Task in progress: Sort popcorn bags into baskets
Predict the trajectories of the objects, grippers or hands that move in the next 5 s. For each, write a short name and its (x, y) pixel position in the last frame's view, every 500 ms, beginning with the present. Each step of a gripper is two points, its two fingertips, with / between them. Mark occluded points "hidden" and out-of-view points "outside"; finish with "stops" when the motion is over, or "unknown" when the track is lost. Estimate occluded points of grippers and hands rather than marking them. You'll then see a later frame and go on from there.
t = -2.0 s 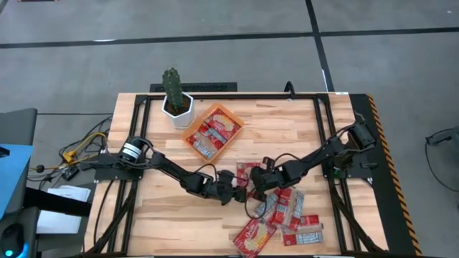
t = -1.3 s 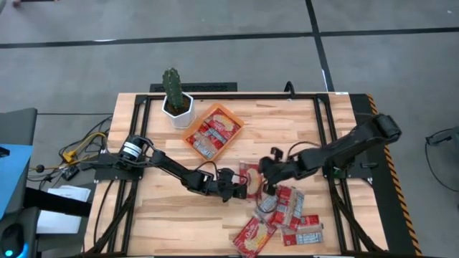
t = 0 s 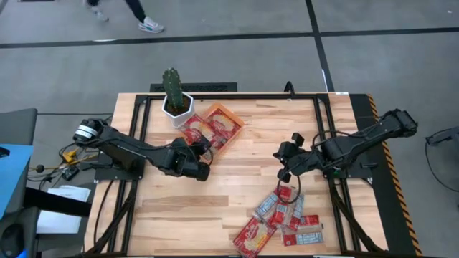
red popcorn bag: (199, 133) (202, 137) (207, 138) stops
red and blue popcorn bag: (288, 207) (288, 207) (288, 207) (288, 207) (286, 208) (268, 211) (237, 204) (234, 201) stops
red and blue popcorn bag: (273, 208) (273, 208) (273, 208) (273, 208) (271, 208) (257, 208) (227, 211) (224, 211) stops
robot's left gripper: (205, 144)/(205, 144) (206, 147)/(206, 147) (204, 149)/(208, 145) (225, 163)/(231, 163) (233, 175)/(238, 176) (224, 187)/(230, 190) (217, 195)/(224, 200) (208, 207)/(215, 210) (220, 211)/(226, 213) (224, 202)/(230, 203) (219, 207)/(226, 208)
robot's right gripper: (273, 156)/(273, 155) (272, 155)/(272, 153) (272, 154)/(272, 153) (283, 179)/(284, 179) (299, 200)/(299, 199) (278, 209)/(279, 208) (242, 194)/(243, 193) (245, 204)/(246, 203) (246, 205)/(247, 205) (241, 204)/(241, 204) (246, 200)/(246, 199)

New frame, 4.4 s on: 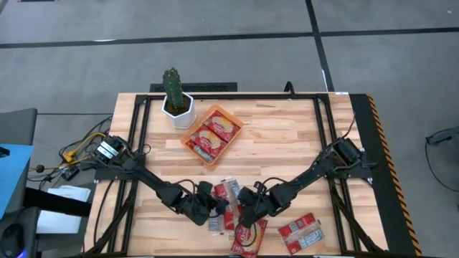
red and blue popcorn bag: (230, 200) (230, 200) (229, 200) (228, 201) (232, 200) (235, 183) (230, 147) (221, 123) (219, 122) (221, 125) (221, 125)
robot's left gripper: (223, 202)/(230, 204) (220, 209)/(227, 210) (220, 202)/(227, 203) (220, 199)/(223, 200) (226, 199)/(226, 199) (229, 185)/(229, 185) (226, 141)/(226, 141) (218, 116)/(218, 116) (217, 119)/(217, 119) (219, 124)/(222, 123) (226, 143)/(232, 143)
robot's right gripper: (241, 206)/(242, 205) (247, 199)/(248, 198) (237, 204)/(237, 203) (236, 204)/(236, 203) (250, 197)/(251, 196) (268, 185)/(268, 184) (268, 184)/(268, 183) (270, 182)/(270, 181) (270, 182)/(271, 180) (271, 181)/(272, 180) (273, 185)/(274, 184)

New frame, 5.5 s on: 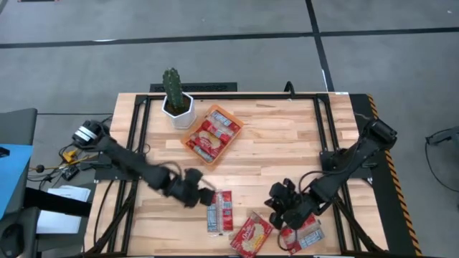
red and blue popcorn bag: (219, 212) (219, 212) (220, 212) (221, 212) (222, 213) (222, 210) (222, 210) (222, 211) (222, 211) (224, 211) (228, 203)
robot's left gripper: (206, 193)/(213, 196) (200, 201)/(207, 202) (209, 211)/(215, 212) (212, 212)/(218, 212) (213, 211)/(219, 211) (214, 209)/(220, 210) (208, 213)/(214, 212) (210, 211)/(217, 209) (216, 209)/(221, 208) (221, 209)/(221, 209) (224, 203)/(224, 203)
robot's right gripper: (264, 203)/(265, 202) (247, 215)/(247, 215) (243, 215)/(243, 215) (237, 206)/(237, 205) (234, 207)/(235, 206) (231, 202)/(231, 201) (232, 203)/(232, 203) (230, 205)/(230, 204) (231, 204)/(231, 204) (234, 204)/(234, 203) (252, 184)/(252, 183)

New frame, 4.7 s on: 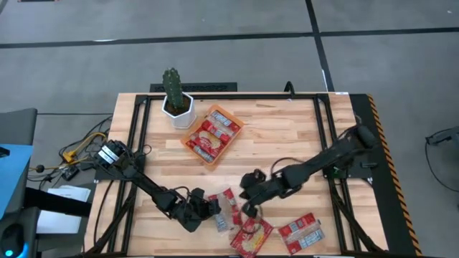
red and blue popcorn bag: (226, 211) (225, 191) (210, 151) (202, 140) (203, 142) stops
red and blue popcorn bag: (301, 233) (301, 233) (301, 233) (301, 233) (301, 233) (301, 233) (301, 233) (290, 224) (276, 213) (271, 210) (252, 198)
robot's left gripper: (222, 209)/(222, 209) (224, 194)/(224, 194) (206, 149)/(206, 149) (201, 140)/(202, 139) (200, 147)/(206, 144) (213, 182)/(220, 184) (214, 195)/(220, 197) stops
robot's right gripper: (240, 197)/(240, 197) (258, 177)/(258, 176) (258, 179)/(258, 177) (258, 179)/(258, 178) (258, 180)/(259, 179) (281, 219)/(281, 218) (293, 244)/(293, 244) (280, 219)/(280, 218) (268, 216)/(269, 216) (288, 217)/(289, 217) (254, 196)/(254, 195)

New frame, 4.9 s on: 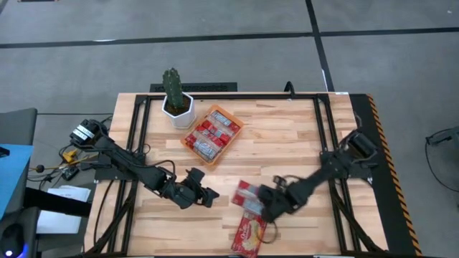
red and blue popcorn bag: (253, 199) (248, 195) (247, 195) (247, 188) (247, 178) (247, 169) (239, 189) (236, 197) (234, 197) stops
red popcorn bag: (250, 234) (249, 234) (249, 234) (246, 225) (243, 213) (240, 202) (240, 223) (241, 232) stops
robot's right gripper: (265, 200)/(265, 199) (249, 218)/(249, 217) (260, 227)/(260, 227) (263, 214)/(264, 213) (249, 196)/(249, 195) (248, 174)/(248, 173) (236, 191)/(236, 190) (238, 207)/(238, 206) (252, 203)/(252, 202) (247, 196)/(247, 195) (237, 192)/(237, 191)

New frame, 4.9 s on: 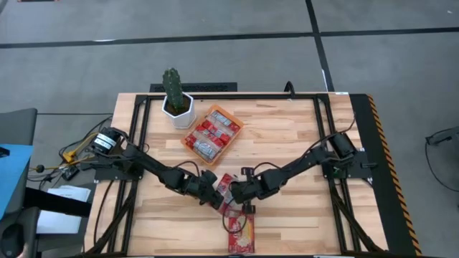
red and blue popcorn bag: (231, 196) (232, 196) (239, 198) (244, 198) (241, 192) (238, 190) (240, 191) (241, 191) (243, 190) (237, 145) (222, 125)
red popcorn bag: (241, 233) (241, 233) (248, 233) (252, 232) stops
robot's left gripper: (216, 193)/(223, 198) (220, 192)/(226, 197) (227, 200)/(233, 205) (230, 199)/(236, 204) (230, 198)/(236, 203) (231, 195)/(237, 199) (234, 194)/(240, 197) (237, 194)/(238, 195) (242, 194)/(242, 194) (238, 151)/(238, 151) (224, 123)/(224, 123)
robot's right gripper: (239, 193)/(239, 192) (236, 189)/(236, 188) (244, 198)/(244, 197) (237, 198)/(237, 197) (246, 189)/(246, 189) (248, 198)/(248, 198) (243, 201)/(243, 200) (245, 199)/(245, 198) (271, 184)/(271, 182) (284, 179)/(284, 177) (286, 181)/(287, 181)

